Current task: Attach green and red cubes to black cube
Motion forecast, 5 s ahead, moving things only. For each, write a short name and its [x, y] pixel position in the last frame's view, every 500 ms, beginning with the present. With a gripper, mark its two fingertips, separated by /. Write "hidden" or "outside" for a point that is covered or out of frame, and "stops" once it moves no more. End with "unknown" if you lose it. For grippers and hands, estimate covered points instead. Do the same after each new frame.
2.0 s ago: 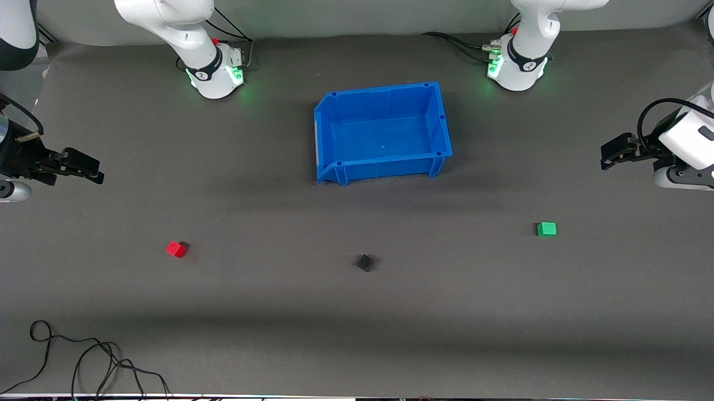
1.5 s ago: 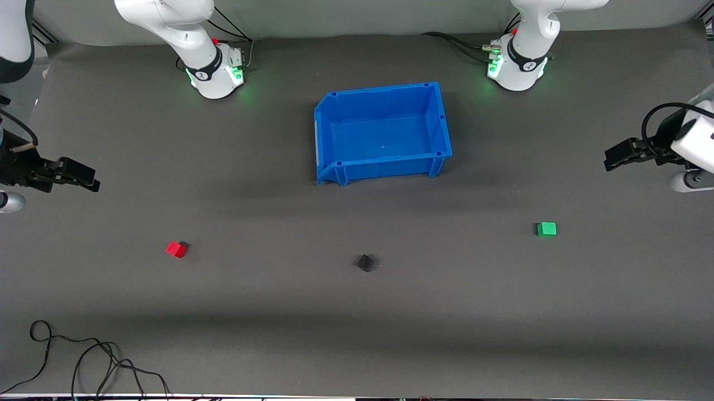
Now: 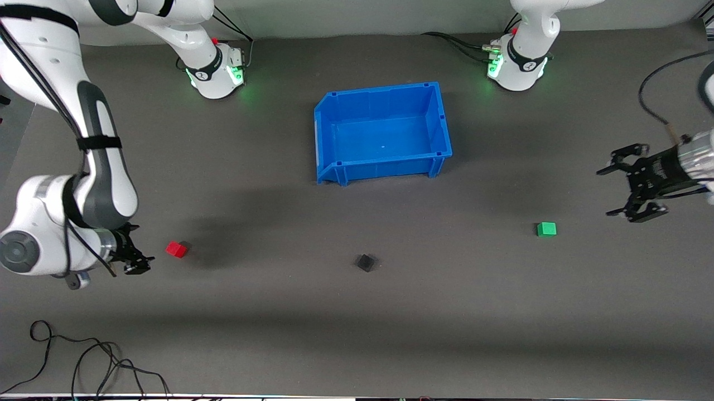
red cube: [176, 250] [176, 250] [176, 250] [176, 250] [176, 249] [187, 250] [207, 252] [227, 254] [269, 250] [306, 265] [333, 268]
green cube: [547, 228] [547, 228] [547, 228] [547, 229] [547, 231] [547, 231] [546, 229] [546, 227] [549, 232] [525, 252] [481, 260]
robot's left gripper: [608, 213]/[599, 176] [583, 222]/[575, 189] [570, 228]/[565, 198] [556, 231]/[552, 203] [555, 237]/[548, 210] [555, 238]/[548, 211] [555, 239]/[548, 212] [547, 235]/[543, 222] [549, 237]/[545, 226] [530, 261]/[527, 249] [474, 265]/[473, 252]
robot's right gripper: [137, 229]/[151, 258] [149, 232]/[169, 255] [148, 239]/[171, 256] [153, 244]/[177, 262] [159, 245]/[179, 260] [170, 248]/[179, 255] [177, 251]/[186, 259] [221, 252]/[229, 262] [263, 249]/[270, 259] [298, 264]/[303, 275] [337, 261]/[340, 272]

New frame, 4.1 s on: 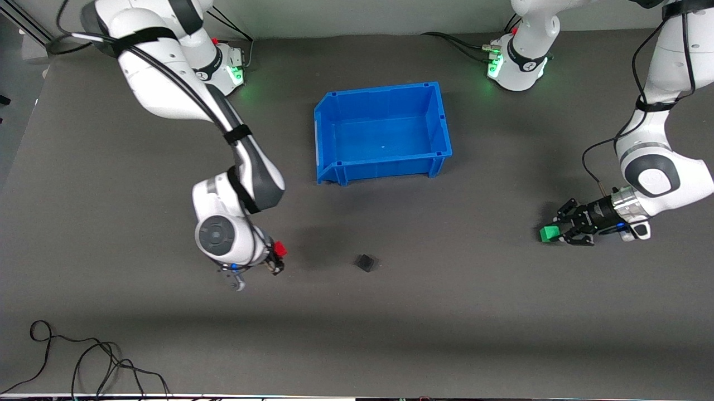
red cube: [278, 250] [313, 267] [338, 268] [348, 272] [358, 267] [365, 263] [361, 265] [357, 264] [359, 257] [365, 252] [374, 252]
black cube: [365, 263] [365, 263] [365, 263] [365, 263] [368, 255] [371, 250] [368, 253] [365, 256] [367, 251] [376, 248] [386, 251]
green cube: [550, 233] [517, 255] [472, 261] [454, 266] [453, 268] [453, 268] [453, 268] [453, 268] [450, 267] [437, 262] [422, 258]
robot's left gripper: [551, 241]/[548, 230] [518, 262]/[515, 250] [464, 267]/[464, 255] [451, 275]/[451, 262] [450, 276]/[450, 263] [451, 276]/[450, 263] [451, 276]/[451, 263] [451, 275]/[450, 263] [450, 275]/[449, 262] [435, 270]/[433, 258] [420, 264]/[418, 252]
robot's right gripper: [272, 249]/[279, 259] [307, 264]/[311, 276] [340, 261]/[343, 273] [345, 272]/[347, 284] [353, 267]/[356, 278] [363, 260]/[366, 271] [351, 265]/[355, 276] [348, 265]/[353, 275] [349, 260]/[355, 270] [360, 248]/[363, 259] [368, 249]/[369, 261]

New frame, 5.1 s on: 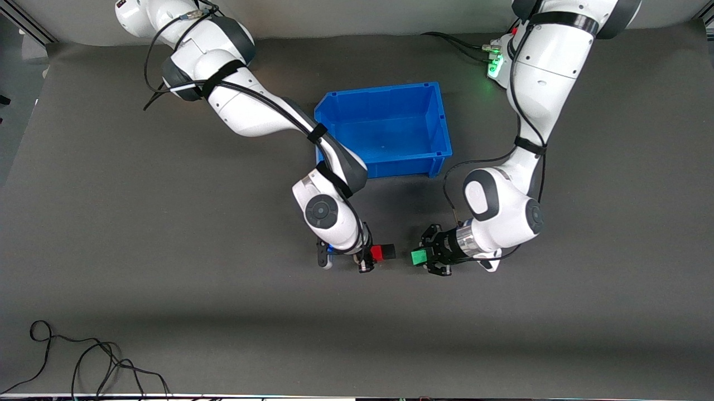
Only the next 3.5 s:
green cube: [418, 257] [405, 251] stops
robot's left gripper: [417, 264]/[415, 252] [403, 257]/[401, 245] [404, 261]/[401, 240] [439, 273]/[437, 243] [518, 254]/[531, 225] [571, 223]/[599, 203] [588, 201]/[629, 198] [598, 178]/[642, 179]
robot's right gripper: [372, 250]/[373, 262] [375, 250]/[376, 262] [365, 240]/[369, 267] [304, 251]/[319, 280] [211, 241]/[240, 260] [118, 223]/[155, 230] [71, 185]/[114, 183] [77, 195]/[119, 193]

